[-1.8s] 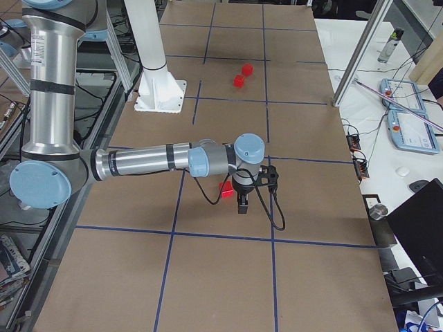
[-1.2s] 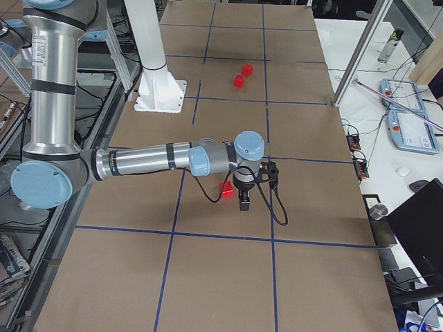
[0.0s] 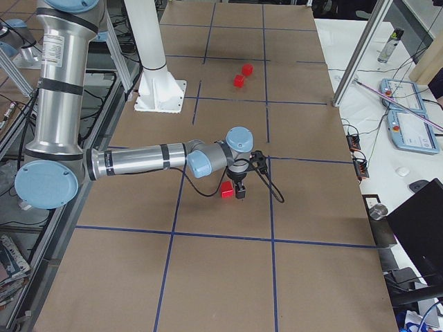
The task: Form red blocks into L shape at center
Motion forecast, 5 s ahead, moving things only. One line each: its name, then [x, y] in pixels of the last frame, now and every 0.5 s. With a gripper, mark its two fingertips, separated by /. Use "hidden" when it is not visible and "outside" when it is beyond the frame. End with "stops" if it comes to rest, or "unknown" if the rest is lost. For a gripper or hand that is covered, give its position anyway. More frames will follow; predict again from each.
red cube: [226, 190] [226, 190] [226, 190] [226, 190] [226, 190] [231, 159] [231, 124] [228, 99] [231, 93] stops
robot's right gripper: [232, 177]/[238, 196] [228, 173]/[235, 190] [226, 175]/[231, 192] [223, 178]/[228, 195] [223, 181]/[227, 195] [228, 159]/[231, 168] [228, 115]/[230, 123] [228, 94]/[228, 102] [231, 89]/[231, 95] stops

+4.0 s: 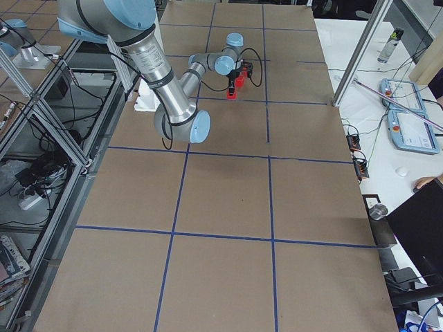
robot's left gripper: outside outside outside outside outside [248, 9]/[244, 13] [243, 33]/[239, 37] [235, 55]/[230, 61] [236, 67]/[231, 74] [238, 71]/[233, 79] [241, 76]/[237, 84]
robot's right gripper: [231, 89]/[231, 95] [230, 91]/[229, 97] [229, 91]/[229, 97] [229, 91]/[229, 98] [230, 86]/[230, 97] [238, 79]/[238, 92] [244, 93]/[244, 107] [244, 108]/[245, 123] [243, 111]/[245, 125] stops

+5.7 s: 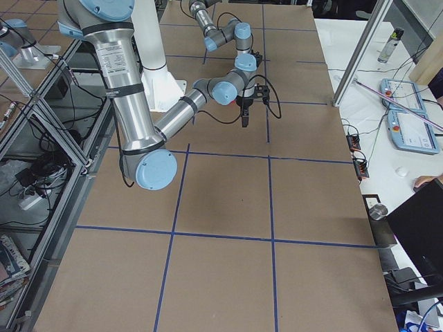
robot's left gripper: [243, 81]/[241, 86] [247, 88]/[245, 93] [241, 93]/[240, 98] [239, 94]/[238, 100] [238, 95]/[237, 100] [239, 92]/[237, 101] [242, 87]/[241, 96] [253, 68]/[250, 76] [258, 57]/[252, 64] [254, 60]/[249, 66] [250, 63]/[245, 69]

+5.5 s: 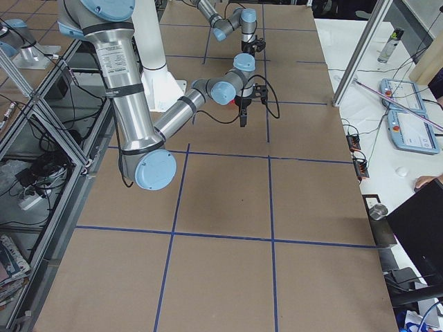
robot's left gripper: [248, 65]/[242, 71] [248, 67]/[244, 71] [251, 65]/[248, 70] [248, 66]/[250, 72] [238, 74]/[244, 77] [236, 76]/[245, 78] [236, 80]/[245, 80] [236, 83]/[244, 83] [234, 86]/[243, 86] stops

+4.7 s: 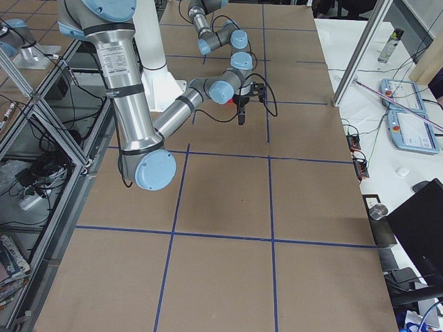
robot's left gripper: [232, 86]/[241, 86] [231, 86]/[240, 86] [231, 87]/[240, 87] [230, 87]/[239, 88] [230, 88]/[239, 88] [230, 88]/[239, 88] [228, 87]/[242, 87] [229, 82]/[244, 84] [229, 64]/[243, 68] [230, 41]/[239, 48] [234, 19]/[238, 27]
robot's right gripper: [239, 109]/[241, 124] [239, 109]/[240, 124] [239, 109]/[240, 124] [239, 109]/[240, 124] [239, 110]/[240, 124] [239, 110]/[240, 124] [239, 110]/[240, 124] [239, 109]/[240, 124] [242, 117]/[242, 132] [250, 133]/[249, 150] [245, 156]/[247, 175]

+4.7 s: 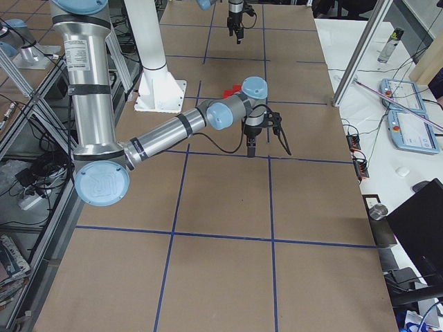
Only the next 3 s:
robot's left gripper: [230, 34]/[237, 42] [238, 13]/[240, 21] outside/[245, 5] outside outside stops
robot's right gripper: [249, 140]/[250, 157] [244, 165]/[246, 184] [243, 185]/[246, 207] [241, 190]/[244, 211] [240, 190]/[243, 212] [238, 191]/[240, 213] [238, 191]/[239, 214]

